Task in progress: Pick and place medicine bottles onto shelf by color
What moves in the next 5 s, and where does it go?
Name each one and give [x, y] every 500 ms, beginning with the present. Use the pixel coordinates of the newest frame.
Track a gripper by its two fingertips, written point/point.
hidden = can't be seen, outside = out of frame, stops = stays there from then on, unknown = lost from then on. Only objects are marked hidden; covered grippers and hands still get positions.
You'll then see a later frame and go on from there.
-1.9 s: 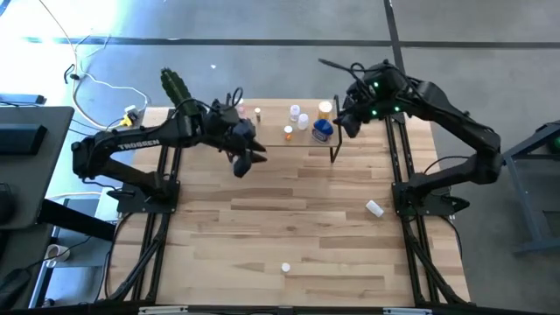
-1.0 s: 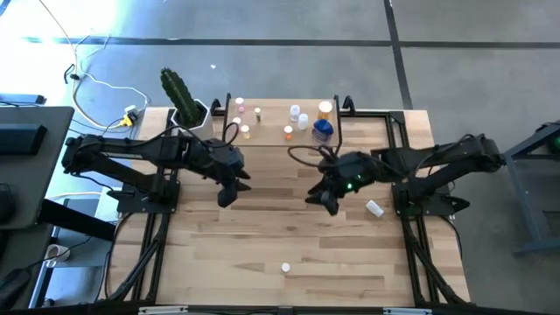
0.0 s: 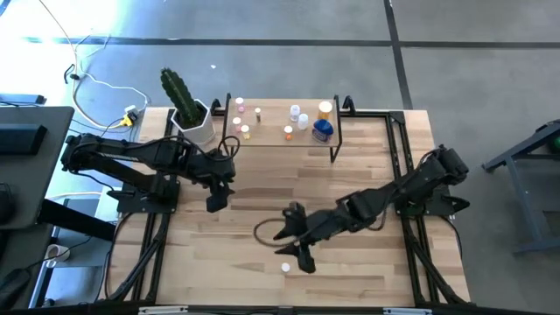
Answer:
small orange bottle with white cap: [285, 269] hidden hidden hidden hidden hidden hidden [278, 215] [283, 170] [282, 119] [280, 88]
robot's left gripper: [233, 182]/[234, 192] [233, 182]/[234, 192] [233, 182]/[234, 192] [233, 182]/[234, 192] [233, 182]/[234, 192] [233, 181]/[234, 191] [232, 176]/[234, 186] [232, 162]/[235, 171] [239, 140]/[243, 148] [242, 127]/[247, 135] [241, 124]/[245, 132]
robot's right gripper: [276, 252]/[275, 240] [282, 267]/[280, 256] [287, 270]/[283, 259] [286, 275]/[283, 264] [287, 275]/[284, 265] [286, 273]/[285, 267] [279, 258]/[278, 252] [278, 222]/[278, 216] [284, 179]/[284, 174] [281, 127]/[283, 122] [279, 82]/[281, 78]

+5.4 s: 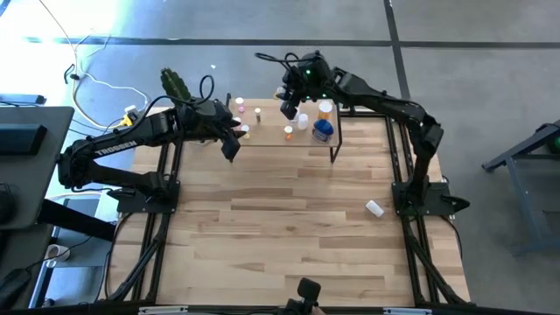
small orange bottle with white cap: [278, 93] [276, 84] [276, 106] [277, 113] stops
robot's right gripper: [278, 96]/[280, 91] [274, 87]/[277, 82] [275, 109]/[277, 105] [276, 117]/[278, 113] [277, 120]/[279, 115] [274, 117]/[277, 111] [274, 111]/[277, 104] [276, 108]/[280, 102] [287, 114]/[291, 106] [300, 132]/[303, 124] [324, 144]/[328, 135]

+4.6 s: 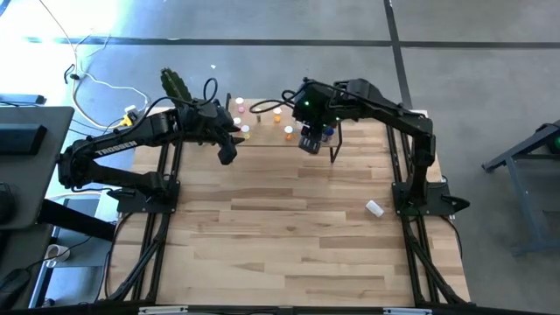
white medicine bottle: [374, 208] [374, 208] [374, 208] [374, 208] [374, 208] [374, 208] [374, 209] [365, 211] [342, 206] [316, 191] [294, 176]
robot's left gripper: [240, 130]/[244, 139] [240, 130]/[244, 139] [240, 130]/[244, 139] [240, 131]/[244, 139] [236, 131]/[240, 140] [236, 131]/[240, 140] [236, 131]/[240, 140] [236, 133]/[240, 141] [240, 142]/[243, 150] [242, 149]/[243, 158] [251, 146]/[252, 159]
robot's right gripper: [302, 134]/[306, 126] [330, 148]/[334, 140] [359, 166]/[365, 160] [367, 188]/[373, 184] [367, 197]/[376, 192] [370, 204]/[379, 199] [368, 209]/[377, 203] [366, 212]/[371, 209] [329, 210]/[333, 207] [307, 198]/[310, 194] [289, 174]/[291, 170]

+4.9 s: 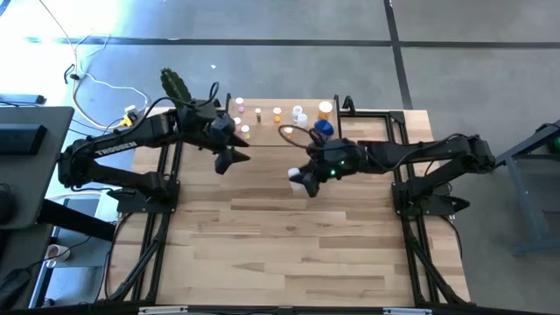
white medicine bottle: [296, 179] [288, 164] [280, 148] [278, 145] [278, 144] [276, 147] [266, 164] [266, 167] stops
robot's left gripper: [248, 147]/[249, 159] [260, 147]/[259, 161] [272, 145]/[271, 160] [280, 144]/[280, 157] [280, 146]/[280, 154] [280, 147]/[279, 155] [267, 163]/[267, 171] [255, 167]/[254, 176] [259, 162]/[255, 169] [268, 163]/[265, 167] [269, 158]/[266, 162]
robot's right gripper: [291, 179]/[294, 175] [280, 152]/[281, 148] [277, 145]/[279, 140] [275, 143]/[276, 138] [275, 143]/[276, 138] [275, 145]/[277, 139] [279, 145]/[281, 137] [280, 156]/[283, 151] [274, 171]/[279, 169] [272, 168]/[277, 171] [268, 169]/[273, 172]

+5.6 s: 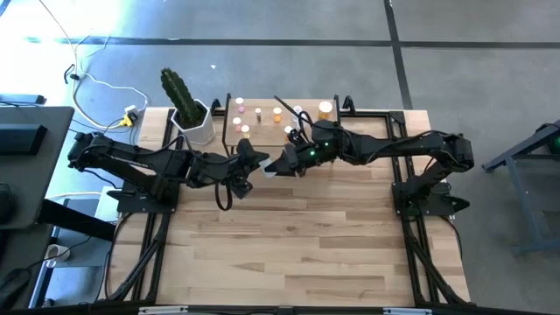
white medicine bottle: [267, 167] [267, 167] [266, 159] [271, 151] [274, 149] [272, 155] [269, 163] [266, 167] stops
robot's left gripper: [269, 156]/[266, 161] [269, 156]/[265, 161] [265, 148]/[263, 160] [261, 145]/[265, 160] [257, 137]/[263, 151] [258, 137]/[261, 151] [256, 154]/[255, 167] [257, 155]/[256, 168] [264, 157]/[263, 168] stops
robot's right gripper: [265, 170]/[269, 174] [266, 171]/[268, 173] [266, 165]/[269, 167] [271, 154]/[274, 154] [275, 155]/[277, 152] [273, 163]/[275, 161] [269, 170]/[271, 164] [267, 175]/[267, 168] stops

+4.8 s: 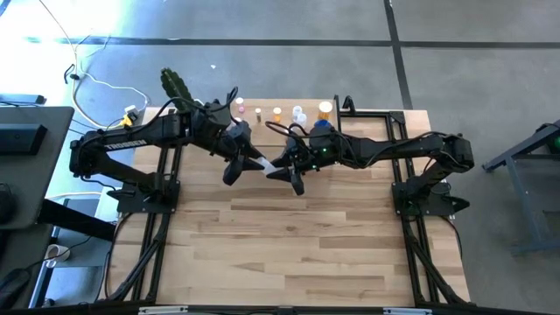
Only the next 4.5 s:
white medicine bottle: [266, 166] [263, 163] [254, 138] [251, 121] [259, 125] [266, 129] stops
robot's left gripper: [264, 161]/[264, 168] [263, 159]/[262, 167] [250, 134]/[251, 143] [250, 108]/[252, 116] [258, 115]/[261, 122] [265, 125]/[267, 132] [265, 127]/[268, 134] [265, 126]/[268, 135] [263, 122]/[267, 132] [253, 110]/[257, 121]
robot's right gripper: [267, 175]/[267, 168] [267, 175]/[268, 164] [274, 149]/[277, 138] [281, 131]/[286, 121] [288, 111]/[294, 103] [293, 102]/[300, 95] [292, 106]/[299, 98] stops

